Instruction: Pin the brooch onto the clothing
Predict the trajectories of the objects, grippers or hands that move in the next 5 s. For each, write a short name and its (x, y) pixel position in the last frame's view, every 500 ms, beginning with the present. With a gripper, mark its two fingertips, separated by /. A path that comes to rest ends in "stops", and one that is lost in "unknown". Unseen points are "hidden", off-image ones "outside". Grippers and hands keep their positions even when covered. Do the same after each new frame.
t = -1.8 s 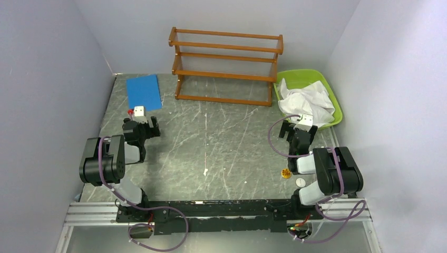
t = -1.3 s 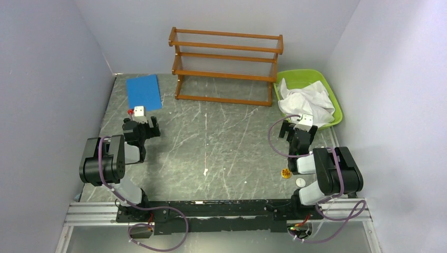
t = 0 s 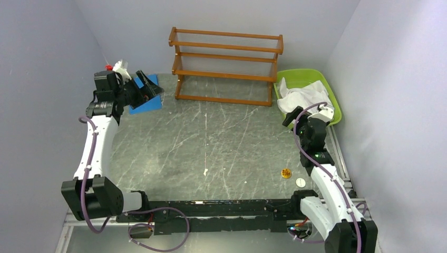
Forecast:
wooden rack: (226, 67) (226, 67) (226, 67) (226, 67) (226, 67) (226, 67) (226, 67) (226, 67) (226, 67) (217, 66) (205, 65)
blue pad: (144, 94) (144, 94) (144, 94) (144, 94) (142, 94) (134, 94) (126, 94) stops
robot's left gripper: (149, 98)/(162, 90) (151, 104)/(160, 93) (151, 86)/(161, 78) (160, 92)/(167, 88) (162, 92)/(170, 87) (145, 97)/(154, 91) (153, 97)/(162, 89) (148, 89)/(159, 80) (148, 93)/(159, 84) (147, 93)/(159, 84) (145, 90)/(157, 82)
robot's right gripper: (289, 113)/(307, 122) (283, 121)/(300, 129) (272, 119)/(289, 125) (270, 119)/(286, 125) (269, 121)/(285, 126) (268, 108)/(284, 113) (268, 87)/(279, 93) (270, 76)/(281, 81) (270, 66)/(280, 71) (269, 68)/(274, 71) (252, 66)/(259, 67)

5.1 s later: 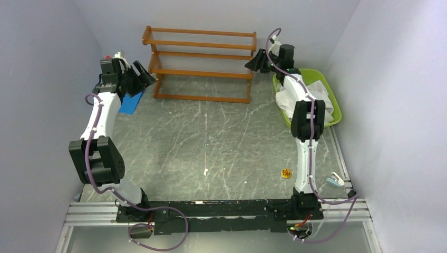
wooden rack: (201, 65) (188, 65) (188, 65) (185, 65) (184, 64) stops
robot's left gripper: (143, 89)/(156, 80) (141, 88)/(153, 80) (139, 89)/(152, 80) (139, 89)/(152, 81) (139, 89)/(151, 81) (139, 90)/(151, 81) (140, 89)/(152, 81) (140, 90)/(152, 82) (138, 90)/(150, 81) (166, 91)/(180, 86) (182, 94)/(200, 97)
robot's right gripper: (244, 66)/(251, 67) (233, 67)/(239, 69) (234, 75)/(242, 78) (231, 72)/(235, 74) (234, 64)/(236, 64) (239, 72)/(248, 74) (227, 83)/(228, 83) (227, 84)/(227, 84) (229, 82)/(231, 83) (252, 89)/(263, 92) (298, 101)/(311, 112)

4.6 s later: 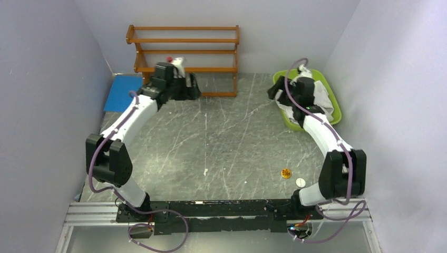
white shirt: (305, 103) (303, 103) (298, 104) (271, 112) (243, 126) (208, 166) (208, 166) (208, 166) (208, 166) (209, 166) (209, 162)
robot's left gripper: (184, 94)/(200, 94) (180, 93)/(199, 95) (173, 93)/(191, 92) (165, 92)/(182, 88) (164, 92)/(181, 88) (164, 93)/(181, 89) (171, 93)/(188, 90) (194, 116)/(213, 122) (174, 167)/(191, 166) (192, 172)/(200, 171) (190, 162)/(190, 162)
robot's right gripper: (269, 91)/(283, 96) (297, 105)/(310, 116) (300, 113)/(301, 113) (275, 82)/(275, 82) (219, 94)/(219, 94) (197, 117)/(205, 109) (229, 144)/(239, 144) (235, 155)/(246, 154) (227, 164)/(238, 162) (215, 168)/(224, 165) (196, 164)/(197, 164)

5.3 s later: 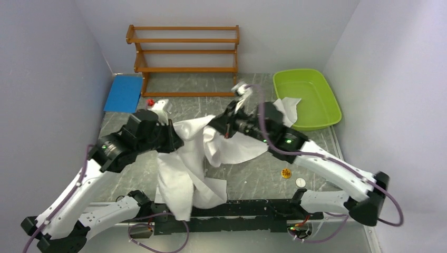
white shirt: (208, 155) (201, 109) (189, 130) (202, 148) stops
robot's left gripper: (183, 142)/(183, 142) (156, 93)/(156, 93) (165, 117)/(165, 117) (184, 148)/(184, 148) (193, 150)/(193, 150) (195, 160)/(195, 160) (191, 161)/(191, 161) stops
robot's right gripper: (207, 122)/(207, 121) (202, 62)/(202, 62) (193, 103)/(194, 103) (229, 141)/(239, 140) (216, 144)/(223, 149) (209, 136)/(213, 144) (210, 137)/(214, 144) (207, 144)/(210, 147) (205, 145)/(208, 148) (210, 133)/(211, 132) (219, 127)/(226, 129)

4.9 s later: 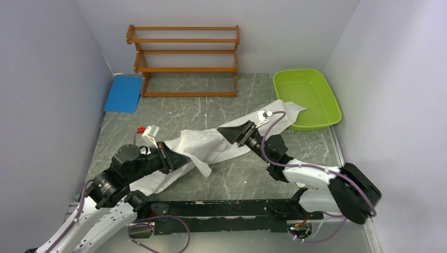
white shirt: (203, 147) (203, 147) (203, 147) (204, 146) (207, 143) (207, 138) (216, 141) (225, 145) (231, 147) (224, 151) (214, 160)
robot's left gripper: (190, 158)/(190, 158) (189, 159)/(189, 159) (189, 159)/(189, 159) (189, 158)/(190, 158) (198, 158)/(198, 158) (188, 137)/(200, 144) (175, 122)/(194, 128) (197, 128)/(216, 132) (179, 129)/(197, 129) (181, 137)/(181, 137) (140, 147)/(151, 140)
robot's right gripper: (218, 128)/(223, 128) (218, 140)/(229, 144) (208, 138)/(216, 143) (204, 127)/(209, 132) (200, 116)/(200, 116) (212, 81)/(212, 81) (246, 137)/(246, 137) (250, 175)/(250, 175) (251, 176)/(251, 176) (249, 169)/(249, 169) (242, 166)/(242, 166)

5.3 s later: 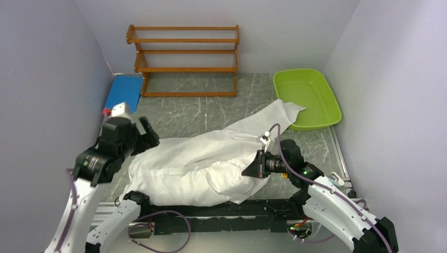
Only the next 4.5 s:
white shirt: (207, 167) (207, 167) (207, 167) (207, 166) (203, 149) (195, 127) (202, 140) (209, 153) stops
robot's left gripper: (137, 143)/(158, 135) (209, 127)/(227, 132) (243, 135)/(258, 144) (250, 130)/(250, 130) (193, 71)/(193, 71) (119, 66)/(119, 66) (102, 66)/(102, 66) (159, 87)/(159, 87) (139, 87)/(158, 81) (151, 119)/(169, 112)
robot's right gripper: (242, 173)/(242, 173) (245, 186)/(246, 186) (246, 183)/(246, 183) (246, 178)/(246, 178) (239, 135)/(239, 135) (256, 91)/(256, 91) (279, 96)/(279, 96) (243, 104)/(243, 104) (243, 73)/(251, 74) (246, 115)/(260, 117)

